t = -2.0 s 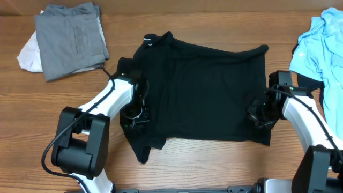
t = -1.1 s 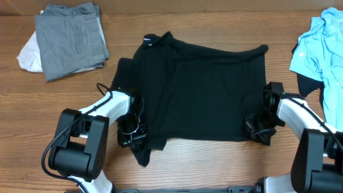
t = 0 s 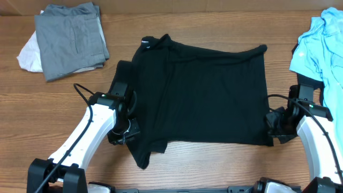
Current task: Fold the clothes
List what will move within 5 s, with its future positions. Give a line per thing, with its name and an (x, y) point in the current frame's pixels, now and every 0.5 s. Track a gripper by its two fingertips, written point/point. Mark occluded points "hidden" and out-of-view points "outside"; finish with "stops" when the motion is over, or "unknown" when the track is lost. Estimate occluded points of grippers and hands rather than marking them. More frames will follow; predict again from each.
robot's left gripper: (131, 141)/(131, 141) (133, 143)/(134, 143) (135, 144)/(135, 144) (134, 146)/(135, 146) (126, 156)/(126, 156) (124, 146)/(125, 146) (135, 114)/(135, 114) (134, 110)/(134, 110) (118, 111)/(118, 111) (117, 116)/(117, 116) (114, 133)/(114, 133)
robot's right gripper: (269, 129)/(269, 130) (256, 131)/(256, 131) (255, 130)/(255, 131) (254, 133)/(254, 133) (261, 144)/(261, 144) (281, 148)/(281, 148) (262, 102)/(263, 103) (247, 109)/(247, 110) (252, 115)/(252, 115) (259, 127)/(259, 127) (261, 138)/(261, 138)

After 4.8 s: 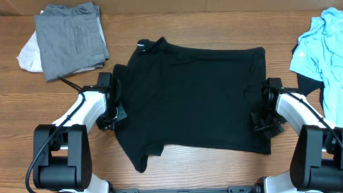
black t-shirt: (188, 99) (186, 102) (185, 103) (185, 103) (185, 103) (185, 103) stops
robot's left gripper: (115, 126)/(115, 126) (112, 140)/(112, 140) (108, 111)/(117, 106) (130, 61)/(130, 61) (136, 77)/(136, 77) (128, 78)/(129, 78) (117, 76)/(123, 74) (124, 53)/(143, 46) (137, 62)/(154, 56) (130, 59)/(147, 47) (136, 58)/(147, 42)
robot's right gripper: (260, 134)/(260, 134) (262, 144)/(262, 144) (268, 87)/(272, 91) (251, 58)/(252, 58) (247, 71)/(247, 72) (249, 75)/(249, 75) (255, 77)/(255, 77) (252, 50)/(270, 65) (243, 54)/(262, 68) (238, 72)/(256, 85) (237, 77)/(255, 90)

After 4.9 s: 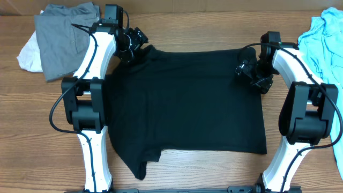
black t-shirt: (182, 103) (182, 103) (182, 103) (182, 103) (182, 102) (181, 101) (181, 99) (178, 95) (175, 88) stops
robot's left gripper: (135, 57)/(147, 41) (139, 60)/(148, 44) (132, 61)/(140, 45) (132, 57)/(138, 44) (138, 50)/(138, 50) (139, 35)/(139, 35) (135, 23)/(136, 21) (135, 27)/(148, 9) (134, 5)/outside (123, 10)/outside (127, 7)/outside
robot's right gripper: (236, 77)/(255, 90) (236, 76)/(255, 90) (236, 77)/(255, 90) (237, 77)/(255, 90) (237, 78)/(255, 91) (238, 78)/(254, 90) (238, 81)/(253, 92) (238, 81)/(254, 92) (236, 81)/(253, 93) (220, 81)/(237, 90) (214, 80)/(234, 90)

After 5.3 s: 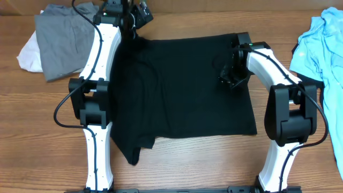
black t-shirt: (174, 88) (174, 88) (174, 88) (174, 88) (174, 88) (174, 88) (175, 89) (176, 92) (177, 96) stops
robot's left gripper: (131, 27)/(149, 14) (135, 18)/(152, 7) (127, 59)/(127, 59) (109, 79)/(109, 79) (107, 96)/(107, 96) (103, 100)/(103, 100) (104, 114)/(104, 114) (102, 127)/(102, 127) (103, 123)/(103, 123) (135, 131)/(135, 131) (141, 140)/(141, 140)
robot's right gripper: (221, 83)/(231, 88) (223, 85)/(230, 88) (229, 88)/(238, 92) (243, 90)/(248, 93) (243, 91)/(243, 91) (235, 102)/(235, 103) (241, 112)/(241, 112) (249, 124)/(249, 124) (258, 132)/(258, 132) (260, 121)/(260, 121) (257, 120)/(257, 120)

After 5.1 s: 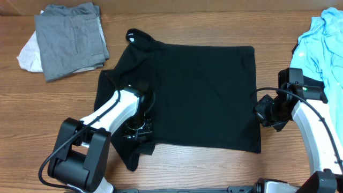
black t-shirt: (177, 96) (177, 101) (176, 106) stops
robot's left gripper: (141, 142)/(141, 142) (142, 158)/(142, 158) (145, 174)/(146, 174) (138, 160)/(138, 160) (117, 123)/(144, 115) (126, 64)/(148, 53) (117, 48)/(131, 35) (121, 58)/(133, 47) (123, 55)/(132, 45) (126, 53)/(131, 48) (131, 44)/(131, 44)
robot's right gripper: (256, 119)/(257, 119) (254, 117)/(255, 118) (254, 119)/(254, 119) (254, 97)/(264, 106) (216, 69)/(229, 76) (222, 60)/(241, 73) (239, 63)/(259, 78) stops

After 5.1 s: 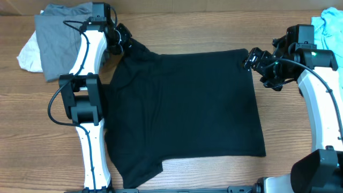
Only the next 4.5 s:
robot's left gripper: (131, 42)/(132, 42) (140, 41)/(145, 37) (140, 47)/(147, 41) (142, 45)/(145, 42) (143, 44)/(144, 44) (141, 46)/(147, 41) (143, 44)/(151, 38) (144, 42)/(147, 40) stops
robot's right gripper: (240, 66)/(260, 80) (240, 66)/(260, 81) (240, 68)/(261, 82) (241, 59)/(261, 72) (243, 30)/(263, 41) (236, 44)/(255, 54) (227, 51)/(249, 57) (233, 51)/(253, 56) (244, 53)/(244, 53) (246, 52)/(246, 52)

